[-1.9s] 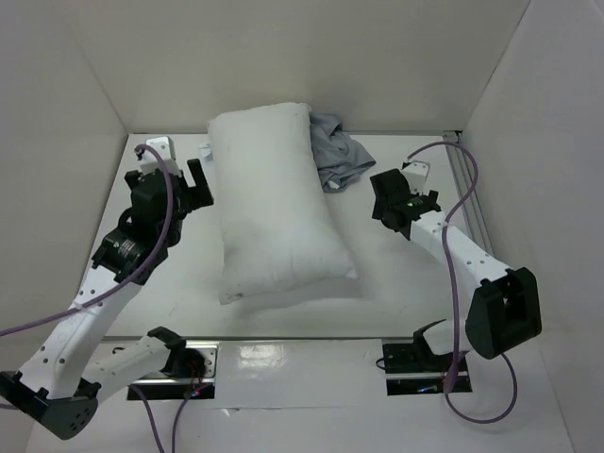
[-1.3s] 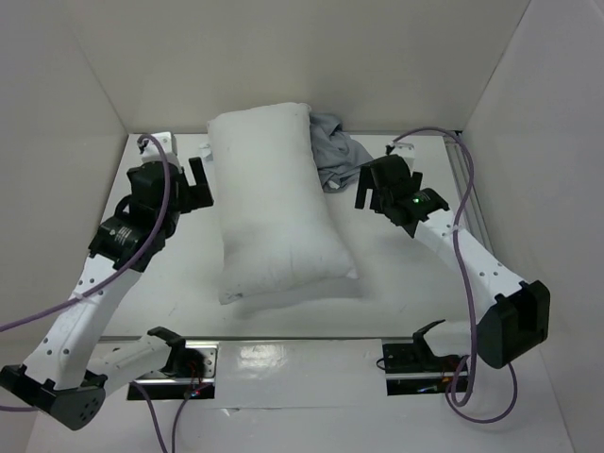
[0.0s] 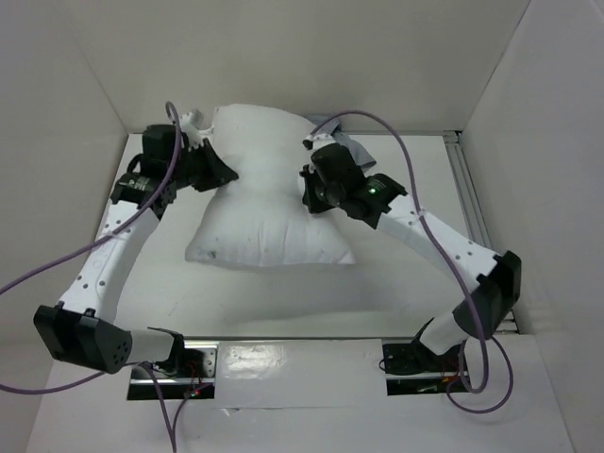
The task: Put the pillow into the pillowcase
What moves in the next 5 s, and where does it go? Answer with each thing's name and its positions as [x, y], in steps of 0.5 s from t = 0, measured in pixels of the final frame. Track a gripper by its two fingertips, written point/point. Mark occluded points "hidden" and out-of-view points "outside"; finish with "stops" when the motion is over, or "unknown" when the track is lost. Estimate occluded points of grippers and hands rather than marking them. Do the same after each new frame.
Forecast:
white pillow: [268, 192] [345, 213] [399, 231] [409, 236] [418, 227] [427, 223] [431, 223] [431, 224] [437, 223] [443, 224] [444, 226]
grey pillowcase: [321, 157] [318, 157] [317, 158] [317, 159] [317, 159] [317, 159] [317, 159] [317, 159] [316, 161] [310, 165] [276, 188]
robot's left gripper: [237, 175]/[237, 175] [298, 177]/[298, 177] [354, 244]/[370, 249] [290, 199]/[311, 201] [302, 247]/[321, 249] [360, 297]/[374, 301] [327, 252]/[341, 256] [268, 203]/[288, 199] [278, 195]/[295, 191] [267, 188]/[267, 188] [233, 177]/[233, 177]
robot's right gripper: [306, 199]/[306, 199] [380, 167]/[380, 167] [395, 210]/[436, 215] [359, 235]/[396, 237] [401, 216]/[431, 231] [399, 191]/[432, 204] [384, 201]/[389, 202] [376, 233]/[376, 233] [358, 225]/[376, 228] [375, 256]/[375, 256] [312, 241]/[343, 240]

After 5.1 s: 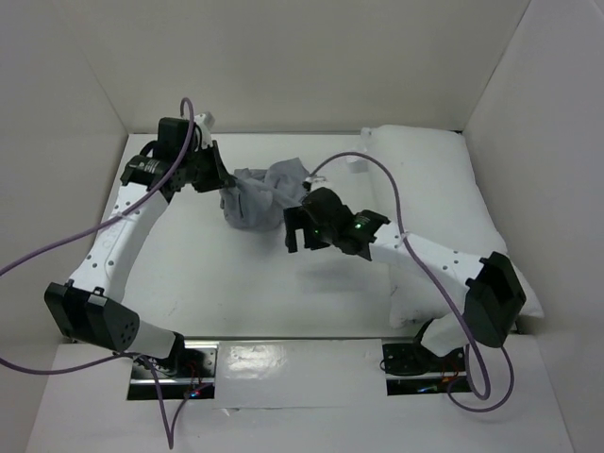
grey pillowcase: [267, 193] [273, 193] [273, 193] [264, 177] [255, 221] [254, 239] [255, 239] [254, 239] [259, 239] [286, 242] [291, 245]
robot's left gripper: [233, 182]/[233, 182] [230, 186]/[230, 186] [231, 187]/[231, 187] [235, 110]/[235, 110] [233, 179]/[233, 179] [214, 199]/[237, 197] [239, 199]/[263, 199] [253, 216]/[253, 216] [232, 154]/[232, 154] [244, 197]/[266, 192] [280, 219]/[301, 219]
robot's right gripper: [288, 242]/[319, 236] [237, 234]/[264, 220] [257, 212]/[257, 212] [278, 130]/[278, 130] [304, 177]/[304, 177] [298, 236]/[323, 230] [295, 250]/[321, 248] [292, 263]/[292, 263] [294, 210]/[294, 210] [322, 233]/[322, 233] [346, 255]/[346, 255]

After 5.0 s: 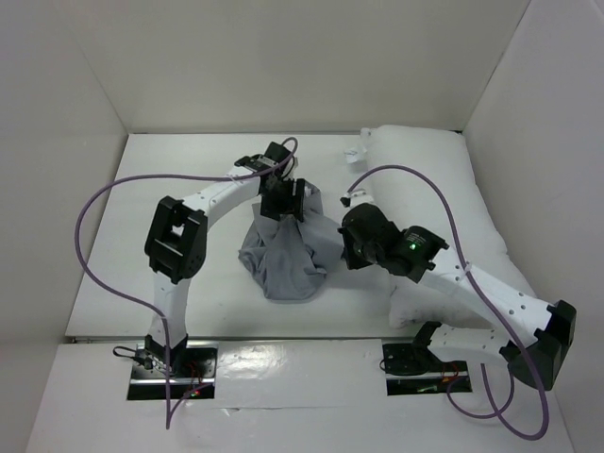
grey pillowcase: [291, 245] [291, 245] [285, 174] [292, 143] [255, 213] [250, 237] [249, 238] [249, 238] [248, 231] [242, 213] [242, 213]
robot's left gripper: [280, 219]/[301, 219] [297, 222]/[297, 222] [249, 122]/[249, 122] [185, 96]/[185, 96] [196, 87]/[196, 87] [170, 160]/[188, 146] [191, 229]/[211, 218] [172, 246]/[189, 231] [178, 253]/[178, 253] [165, 239]/[180, 222] [205, 279]/[222, 267]
robot's right gripper: [346, 255]/[346, 255] [350, 253]/[350, 253] [351, 167]/[351, 167] [419, 88]/[419, 88] [321, 81]/[321, 81] [288, 149]/[314, 142] [283, 241]/[310, 234] [292, 277]/[311, 275] [295, 238]/[295, 238] [284, 194]/[310, 193] [289, 250]/[315, 244]

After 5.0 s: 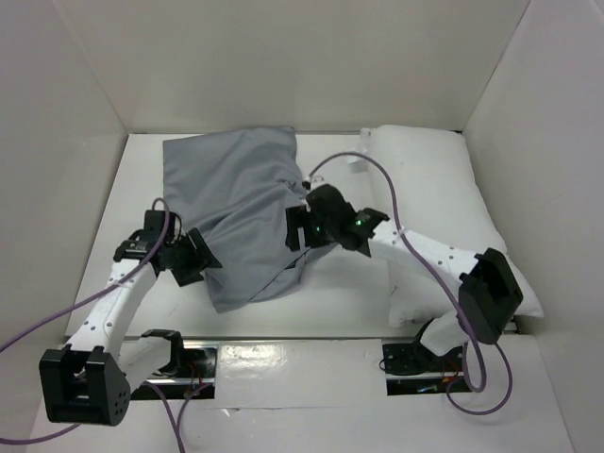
grey pillowcase: [242, 213] [242, 213] [238, 202] [241, 201] [243, 208] [245, 214] stops
robot's left gripper: [202, 277]/[220, 264] [213, 298]/[232, 284] [227, 275]/[227, 275] [222, 262]/[229, 258] [229, 262]/[246, 259] [276, 256]/[297, 260] [295, 244]/[311, 246] [294, 242]/[300, 242] [295, 241]/[295, 241] [290, 237]/[290, 237] [286, 236]/[286, 236]
robot's right gripper: [287, 242]/[314, 237] [288, 282]/[313, 280] [290, 254]/[290, 254] [311, 236]/[311, 236] [310, 255]/[338, 250] [344, 247]/[368, 249] [347, 244]/[371, 247] [346, 245]/[370, 248] [346, 245]/[369, 248] [301, 251]/[322, 250] [299, 249]/[299, 249]

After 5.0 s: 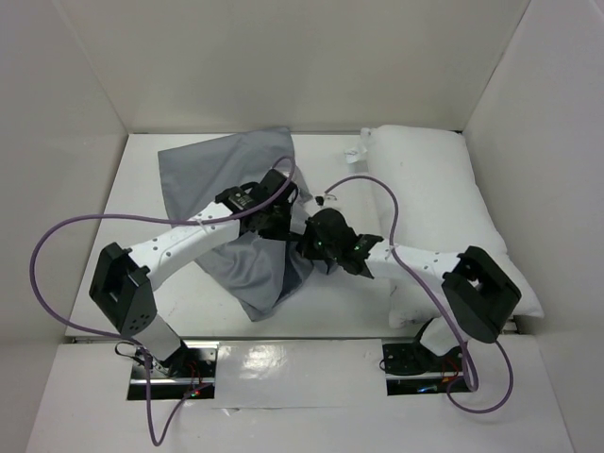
white pillow: [444, 226] [444, 226] [444, 226] [444, 226] [444, 226] [444, 226] [444, 226] [443, 227] [438, 230] [390, 245] [364, 251]
grey pillowcase: [242, 218] [242, 214] [243, 211] [244, 210] [245, 210] [245, 210] [239, 199] [222, 187] [224, 193] [219, 192] [214, 191]
robot's left gripper: [286, 237]/[286, 237] [277, 211]/[277, 211] [273, 186]/[273, 186] [271, 163]/[271, 163] [265, 172]/[265, 172] [262, 229]/[262, 229] [258, 215]/[258, 215] [219, 192]/[219, 192] [252, 158]/[252, 158] [235, 163]/[235, 163] [219, 151]/[219, 151]
robot's right gripper: [298, 247]/[298, 247] [316, 276]/[316, 276] [309, 224]/[341, 229] [368, 175]/[401, 183] [333, 185]/[359, 187] [328, 205]/[356, 207] [345, 190]/[375, 194] [360, 192]/[393, 196] [400, 190]/[400, 190] [353, 226]/[353, 226] [315, 259]/[347, 250]

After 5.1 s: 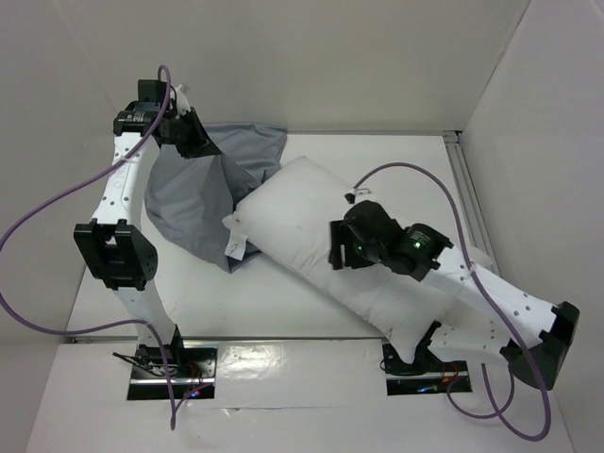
white pillow: [361, 252] [366, 226] [372, 203] [371, 203] [361, 223] [351, 244] [345, 249] [341, 228] stops
robot's left gripper: [219, 151]/[219, 151] [220, 151]/[220, 151] [219, 149]/[219, 149] [219, 150]/[219, 150] [221, 152]/[221, 152] [219, 148]/[219, 148] [214, 161]/[214, 161] [211, 176]/[211, 176] [221, 209]/[221, 209] [216, 202]/[216, 202] [219, 203]/[219, 203]
robot's right gripper: [330, 258]/[351, 255] [367, 288]/[367, 288] [371, 242]/[400, 248] [309, 201]/[340, 202] [331, 232]/[331, 232] [318, 277]/[318, 277] [321, 269]/[321, 269] [307, 235]/[307, 235] [298, 227]/[298, 227] [305, 229]/[311, 230] [254, 255]/[287, 238]

